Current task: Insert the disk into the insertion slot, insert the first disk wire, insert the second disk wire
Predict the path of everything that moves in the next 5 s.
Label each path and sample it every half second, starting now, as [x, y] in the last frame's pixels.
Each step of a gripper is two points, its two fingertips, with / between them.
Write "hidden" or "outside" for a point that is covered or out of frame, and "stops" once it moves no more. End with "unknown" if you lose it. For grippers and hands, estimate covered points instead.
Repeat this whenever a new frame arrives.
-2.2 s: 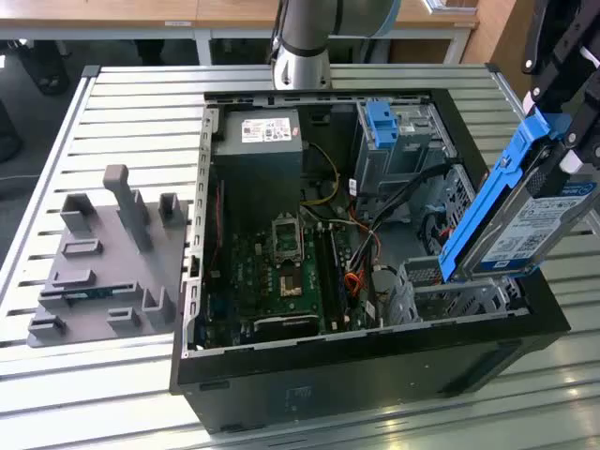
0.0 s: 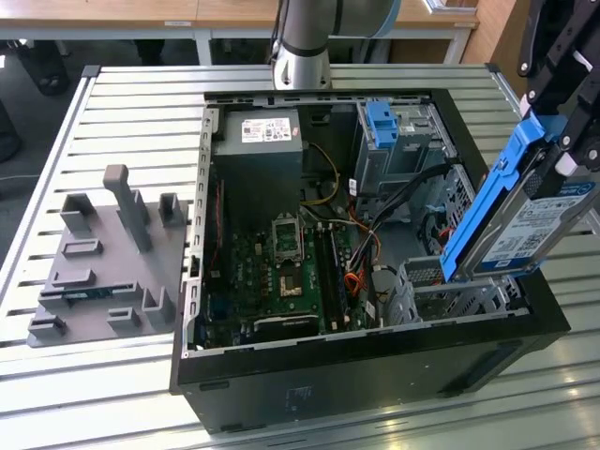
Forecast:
hard disk in blue caddy: [532, 203] [524, 203] [520, 205] [516, 205] [511, 205] [503, 207] [498, 208] [493, 210] [489, 212] [487, 214] [485, 216]
gripper: [517, 146]/[537, 169] [509, 148]/[528, 171] [503, 152]/[522, 174] [501, 152]/[519, 175] [493, 153]/[511, 176] [484, 156]/[501, 179] [478, 159]/[494, 181] [473, 163]/[489, 185] [469, 165]/[485, 186] [467, 167]/[483, 188] [466, 170]/[481, 191]

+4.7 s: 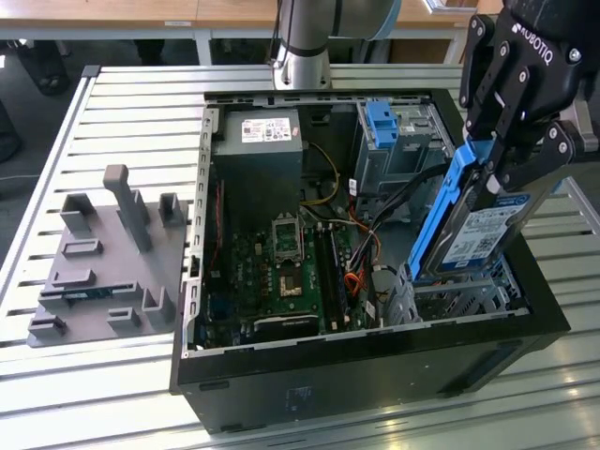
hard disk in blue caddy: [486, 215] [484, 217] [482, 220] [480, 222] [478, 224] [477, 226] [476, 227] [476, 228] [475, 229] stops
gripper: [467, 168]/[482, 189] [466, 171]/[481, 192] [464, 173]/[479, 194] [463, 175]/[478, 196] [461, 178]/[476, 199] [460, 179]/[475, 201] [460, 180]/[475, 201] [460, 181]/[474, 202] [459, 182]/[474, 203] [459, 183]/[473, 204] [457, 187]/[471, 208]

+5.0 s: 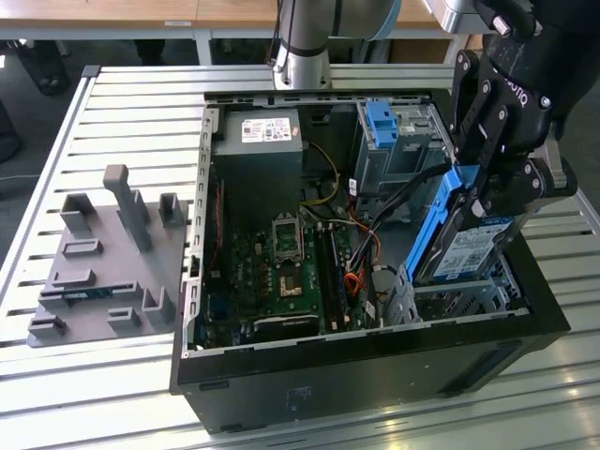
hard disk in blue caddy: [472, 233] [471, 234] [470, 236] [469, 238] [467, 240] [464, 243] [462, 247] [459, 250] [456, 254] [453, 258] [448, 266]
gripper: [457, 187]/[471, 208] [457, 188]/[471, 209] [455, 191]/[469, 212] [454, 193]/[468, 214] [454, 195]/[467, 216] [452, 199]/[465, 220] [450, 204]/[463, 224] [448, 209]/[461, 229] [446, 213]/[459, 234] [444, 218]/[456, 239] [442, 223]/[454, 243]

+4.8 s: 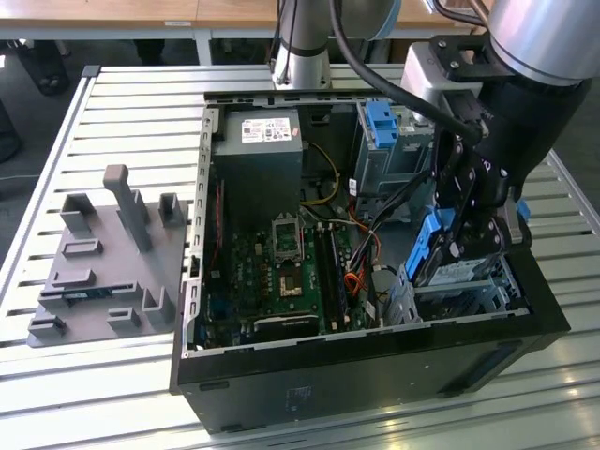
hard disk in blue caddy: [451, 261] [444, 275] [438, 286] [434, 293] stops
gripper: [443, 221]/[455, 241] [440, 225]/[453, 246] [438, 225]/[454, 251] [439, 230]/[451, 250] [440, 238]/[446, 248] [443, 244]/[443, 244] [443, 244]/[443, 245] [443, 245]/[443, 245] [444, 244]/[444, 245] [445, 244]/[446, 244] [448, 240]/[448, 240]

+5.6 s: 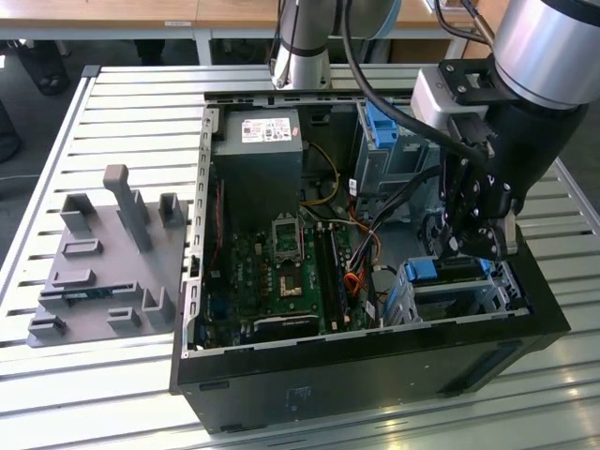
gripper: [457, 235]/[457, 235] [466, 232]/[467, 232] [468, 229]/[468, 229] [470, 223]/[470, 224] [471, 220]/[472, 220] [474, 217]/[474, 217] [477, 216]/[478, 217] [479, 214]/[480, 216] [478, 212]/[481, 217] stops

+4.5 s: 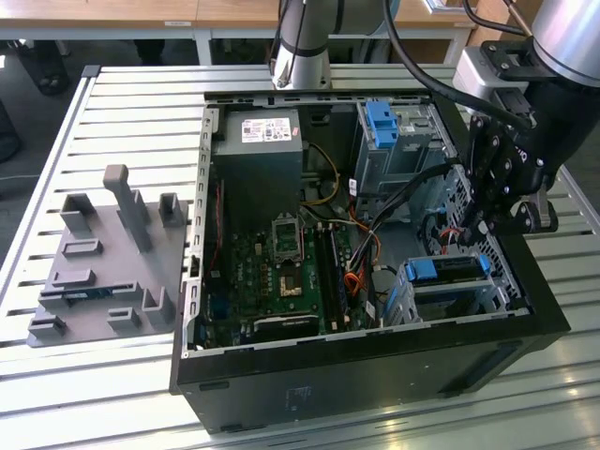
gripper: [477, 211]/[482, 218] [476, 210]/[482, 220] [472, 208]/[482, 223] [470, 211]/[479, 226] [470, 212]/[479, 227] [471, 213]/[478, 226] [473, 218]/[476, 222] [474, 218]/[477, 222] [474, 220]/[477, 224] stops

